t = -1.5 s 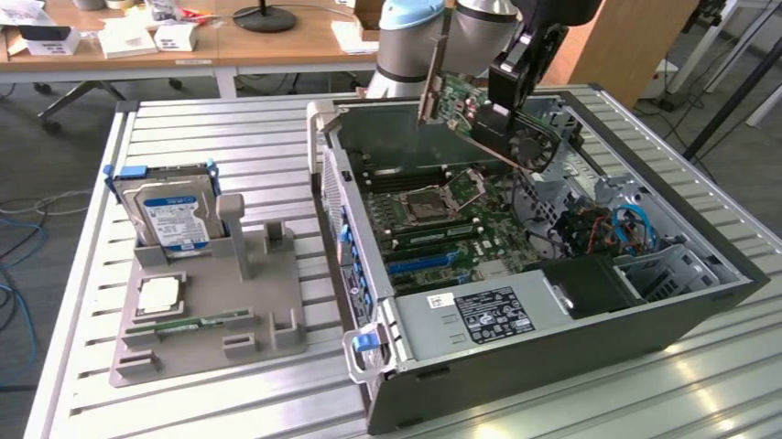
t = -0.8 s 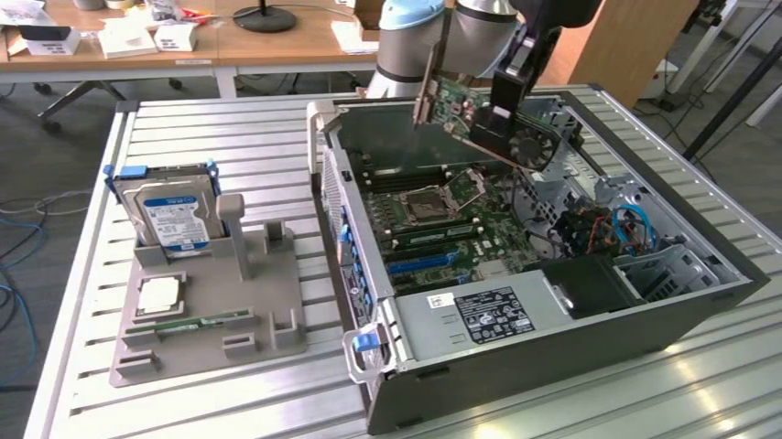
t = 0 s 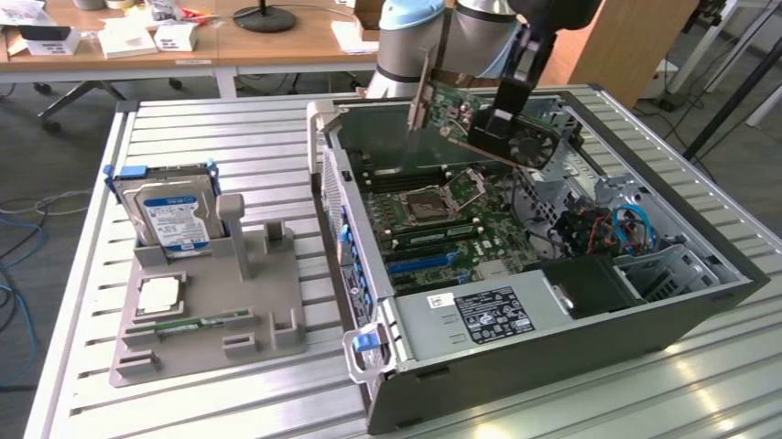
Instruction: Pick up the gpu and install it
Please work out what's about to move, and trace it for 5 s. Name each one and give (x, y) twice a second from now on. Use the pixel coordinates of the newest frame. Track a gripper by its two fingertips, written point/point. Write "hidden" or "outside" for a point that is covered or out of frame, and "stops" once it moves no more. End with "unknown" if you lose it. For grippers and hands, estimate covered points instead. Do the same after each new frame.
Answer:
graphics card: (483, 122) (481, 123) (480, 125) (479, 127) (478, 129) (477, 130) (477, 132) (476, 133) stops

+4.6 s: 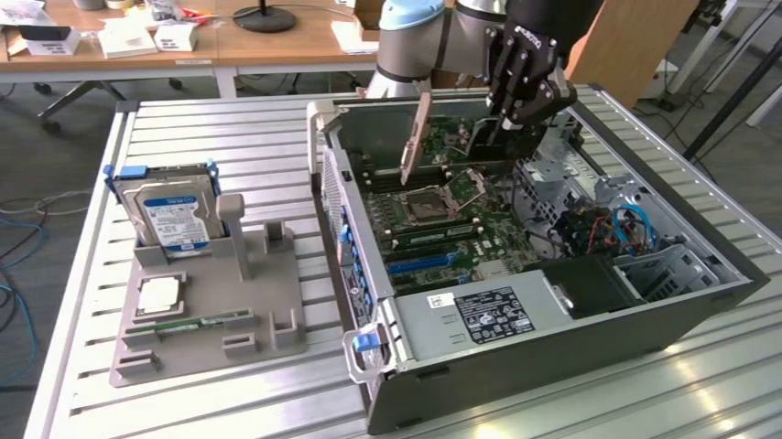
graphics card: (474, 137) (474, 138) (474, 140) (474, 142) (474, 143) (473, 146) (472, 149) (471, 152) (470, 155) (469, 161) (467, 167)
gripper: (488, 135)/(495, 144) (489, 135)/(495, 145) (489, 136)/(496, 146) (489, 137)/(496, 147) (489, 141)/(495, 150) (488, 142)/(495, 151) (488, 144)/(494, 153) (486, 148)/(493, 158) (485, 153)/(491, 163) (483, 158)/(489, 168) (481, 164)/(487, 173)

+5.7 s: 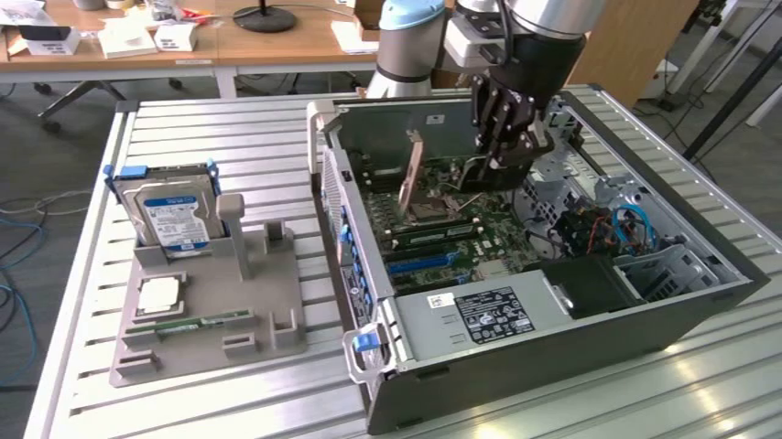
graphics card: (464, 174) (463, 179) (461, 183) (461, 187) (459, 189) (458, 191) (457, 194) (455, 197) (453, 200) stops
gripper: (479, 170)/(485, 180) (477, 175)/(483, 184) (476, 179)/(481, 188) (475, 182)/(480, 191) (474, 184)/(480, 193) (473, 187)/(479, 196) (472, 190)/(478, 199) (471, 193)/(476, 202) (470, 195)/(475, 205) stops

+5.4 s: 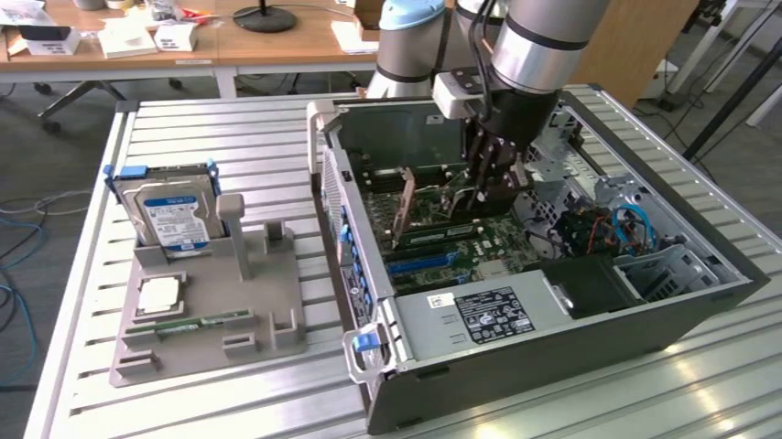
graphics card: (452, 204) (450, 204) (447, 205) (445, 205) (445, 205) (445, 207) (444, 209) (444, 211) stops
gripper: (468, 199)/(473, 209) (465, 200)/(470, 209) (462, 201)/(467, 210) (460, 202)/(466, 211) (460, 202)/(465, 212) (460, 204)/(465, 214) (459, 205)/(464, 215) (459, 207)/(464, 216) stops

